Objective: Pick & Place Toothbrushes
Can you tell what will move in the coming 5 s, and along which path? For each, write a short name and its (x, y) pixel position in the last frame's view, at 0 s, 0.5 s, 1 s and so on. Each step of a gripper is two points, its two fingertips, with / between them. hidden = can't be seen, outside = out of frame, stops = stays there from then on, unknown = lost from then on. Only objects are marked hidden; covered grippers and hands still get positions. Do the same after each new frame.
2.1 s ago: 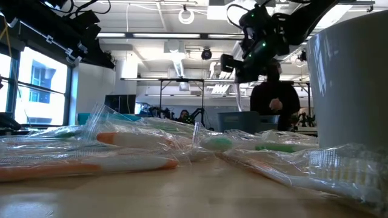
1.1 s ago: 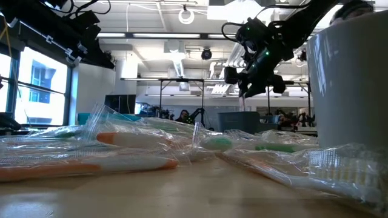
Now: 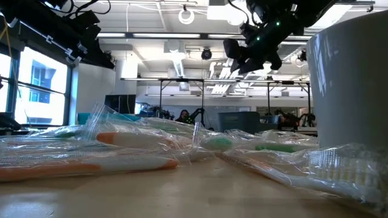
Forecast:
robot's right gripper: (231, 70)/(238, 72) (218, 65)/(224, 66) (217, 63)/(222, 64) (217, 63)/(222, 64) (221, 61)/(226, 62) (232, 41)/(235, 46) (269, 65)/(273, 71) (305, 93)/(310, 95) (316, 104)/(320, 105) (322, 112)/(327, 111) (339, 120)/(342, 118)

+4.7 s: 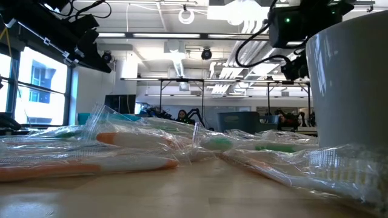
wrapped blue toothbrush: hidden hidden hidden hidden hidden hidden (309, 104) (291, 55) (277, 12) (310, 4) (298, 8)
robot's right gripper: (330, 118)/(335, 116) (347, 120)/(349, 116) (371, 138)/(372, 133) (373, 151)/(374, 146) (368, 151)/(369, 150) (356, 146)/(357, 146) (329, 114)/(329, 114) (287, 53)/(288, 54) outside outside (303, 13)/(300, 17)

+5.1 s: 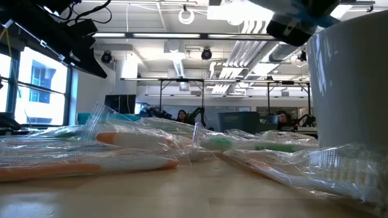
wrapped blue toothbrush: (293, 9) (296, 54) (307, 63) (311, 79) (312, 82) stops
robot's right gripper: (310, 23)/(307, 27) (372, 76)/(366, 80) outside/(380, 87) outside/(367, 93) (373, 43)/(345, 62) (314, 39)/(310, 44) (268, 59)/(268, 59) (246, 34)/(246, 34) outside (232, 11)/(232, 12) (244, 15)/(244, 15)

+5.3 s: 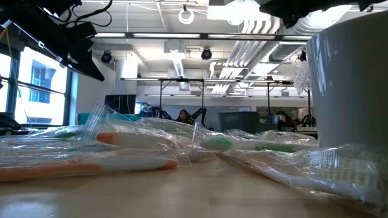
robot's left gripper: (103, 78)/(103, 78) (103, 78)/(104, 78) (103, 78)/(104, 78) (103, 78)/(104, 78) (110, 73)/(110, 73) (115, 72)/(115, 72) (110, 73)/(110, 73) (116, 66)/(116, 66) (126, 52)/(126, 52) (124, 76)/(124, 76) (100, 81)/(99, 81)
robot's right gripper: (259, 10)/(259, 10) (273, 10)/(273, 10) (273, 20)/(273, 20) (271, 29)/(271, 29) stops

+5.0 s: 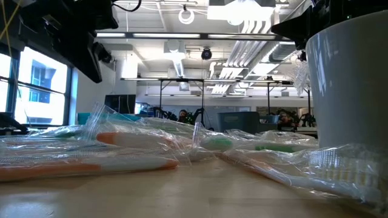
robot's left gripper: (100, 81)/(99, 81) (93, 87)/(88, 83) (87, 89)/(84, 88) (88, 92)/(87, 92) (88, 92)/(87, 91) (90, 94)/(85, 90) (90, 94)/(85, 90) (81, 102)/(74, 98) (82, 108)/(72, 105) (75, 117)/(63, 115) (75, 116)/(64, 115)

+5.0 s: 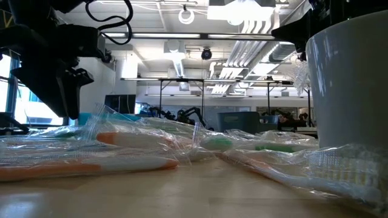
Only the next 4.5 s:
robot's left gripper: (75, 116)/(64, 115) (69, 119)/(57, 118) (67, 123)/(54, 122) (64, 126)/(51, 125) (64, 126)/(51, 125) (63, 126)/(51, 125) (67, 125)/(55, 124) stops

